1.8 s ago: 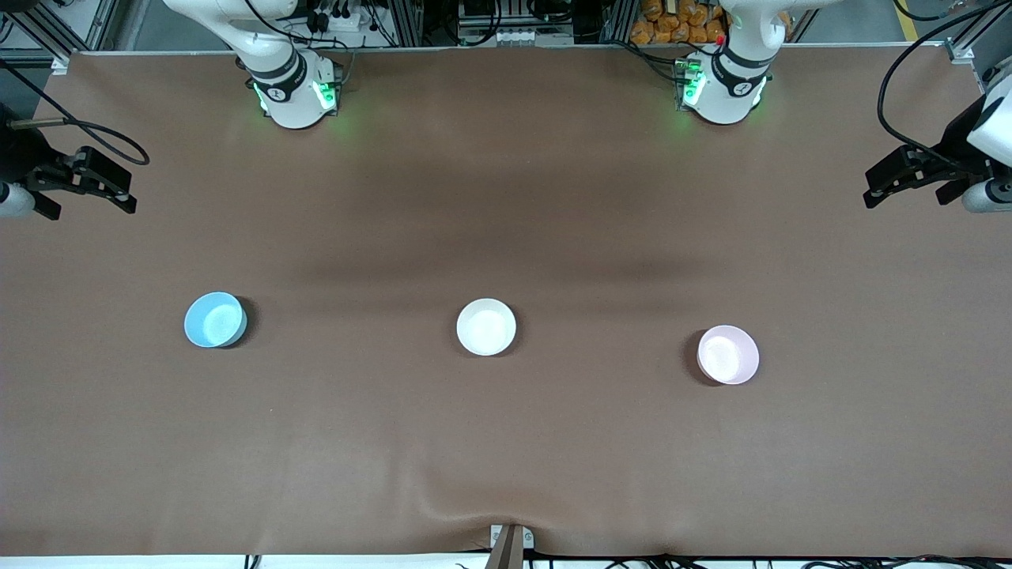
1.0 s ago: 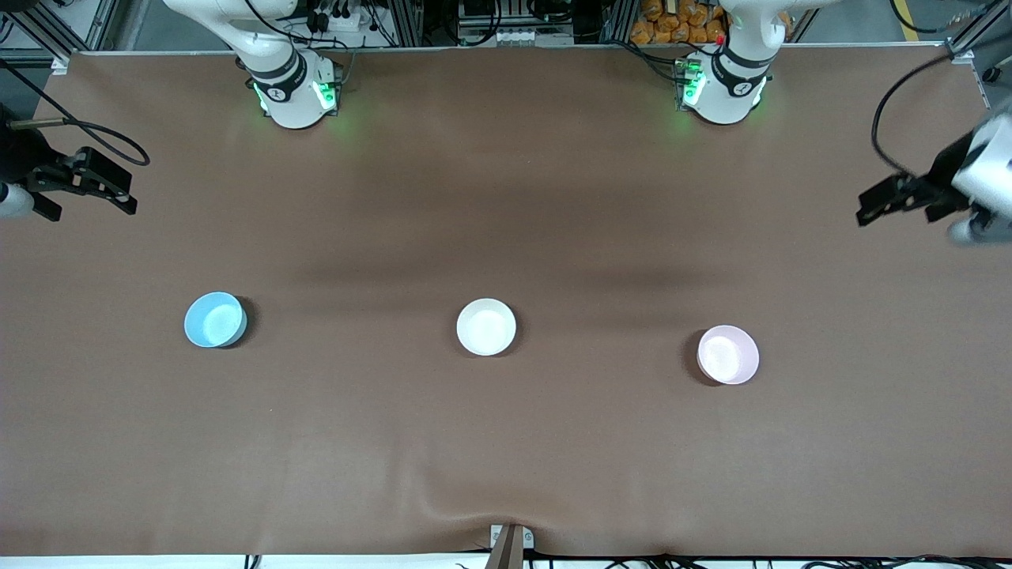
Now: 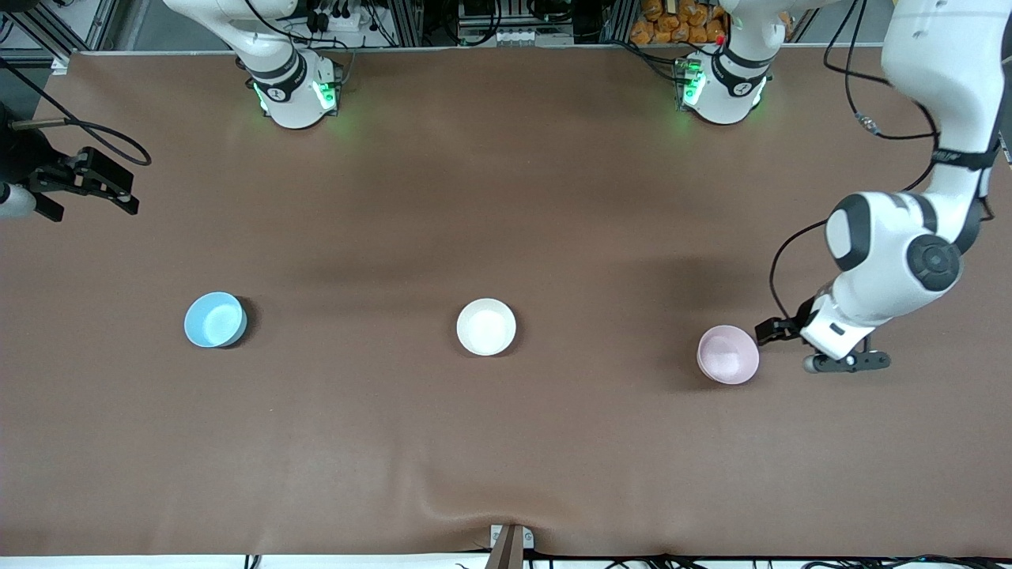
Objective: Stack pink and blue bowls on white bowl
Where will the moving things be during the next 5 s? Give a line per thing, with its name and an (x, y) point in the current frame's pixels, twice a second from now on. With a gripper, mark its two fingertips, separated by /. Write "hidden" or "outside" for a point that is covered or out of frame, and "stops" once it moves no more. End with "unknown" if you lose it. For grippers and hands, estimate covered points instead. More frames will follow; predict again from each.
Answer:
pink bowl: (727, 354) (727, 354) (678, 339) (630, 323) (558, 299) (526, 306) (494, 312) (484, 318) stops
robot's left gripper: (761, 342)/(802, 340) (741, 347)/(767, 346) (749, 348)/(750, 348) (673, 326)/(674, 326) (578, 292)/(579, 292) (530, 285)/(531, 285) (512, 308)/(514, 307) (510, 313)/(511, 313) (506, 317)/(512, 316) (532, 342)/(571, 335) (734, 299)/(792, 283)

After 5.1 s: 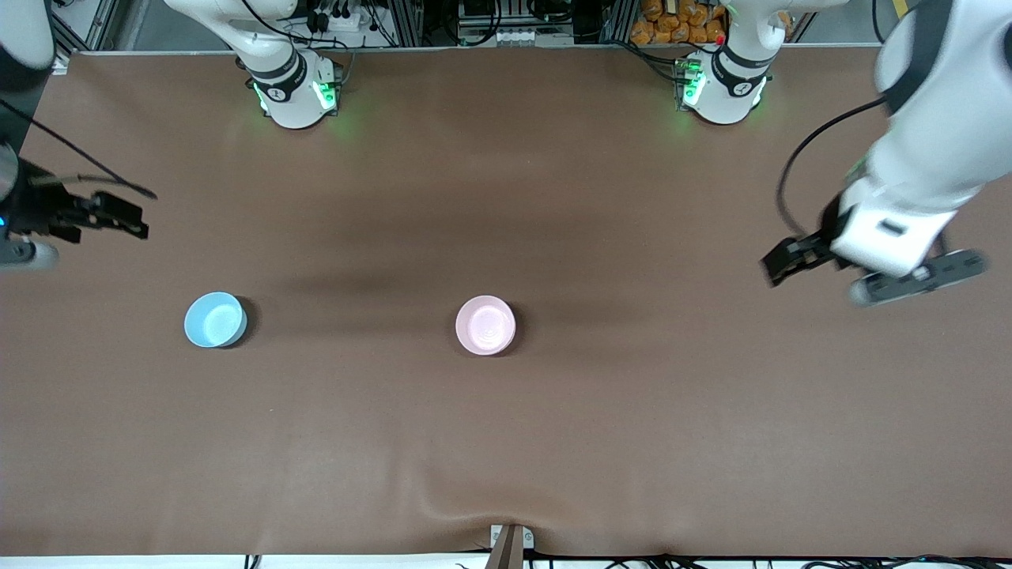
blue bowl: (215, 319) (215, 319) (215, 319) (215, 319) (215, 319) (216, 322) (247, 324) (328, 326) (409, 327) (460, 320) (481, 320)
robot's left gripper: (772, 281)/(832, 265) (854, 235)/(914, 222) (849, 231)/(909, 218) (847, 230)/(908, 218) (866, 227)/(927, 212) (865, 224)/(926, 209) (866, 215)/(928, 202) (863, 215)/(926, 202) (866, 213)/(928, 199) (857, 212)/(920, 200) (849, 211)/(912, 200)
robot's right gripper: (82, 235)/(144, 231) (88, 281)/(142, 283) (118, 303)/(164, 305) (142, 310)/(176, 310) (165, 319)/(192, 318) (187, 320)/(190, 320) (191, 322)/(191, 322) (291, 332)/(291, 332) (385, 310)/(386, 311) (449, 300)/(450, 301) (455, 300)/(455, 301)

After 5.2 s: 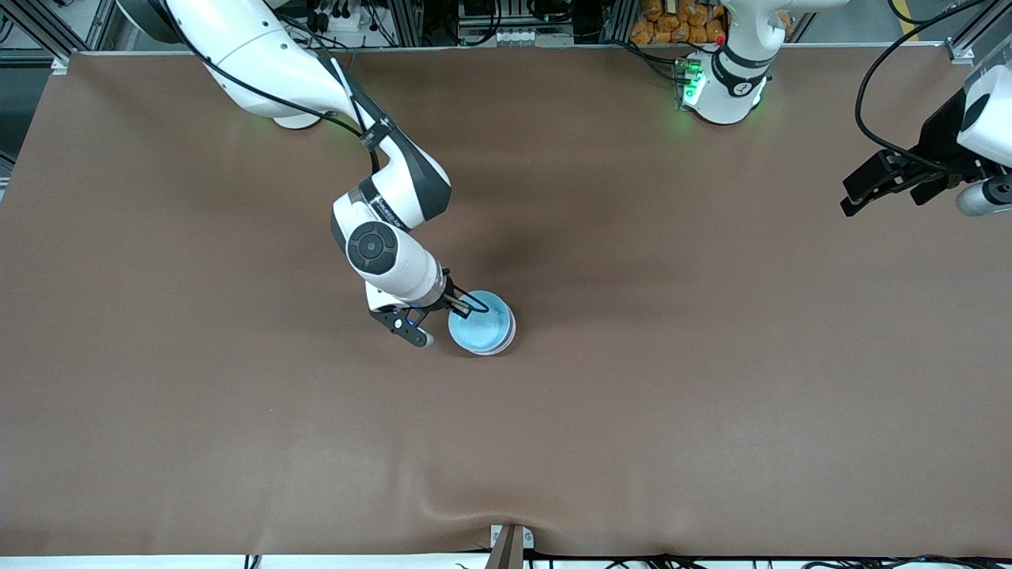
robot's left gripper: (848, 211)/(912, 200) (846, 210)/(909, 199) (844, 211)/(908, 200) (842, 212)/(906, 201) (842, 212)/(905, 201) (837, 206)/(900, 195) (828, 198)/(891, 188) stops
robot's right gripper: (456, 302)/(457, 303) (459, 301)/(461, 302) (437, 318)/(463, 334) (339, 372)/(376, 397) (212, 352)/(261, 367) (133, 321)/(193, 324) (110, 277)/(172, 278) (69, 236)/(139, 234) (71, 229)/(138, 225) (75, 218)/(142, 212) (88, 221)/(153, 214)

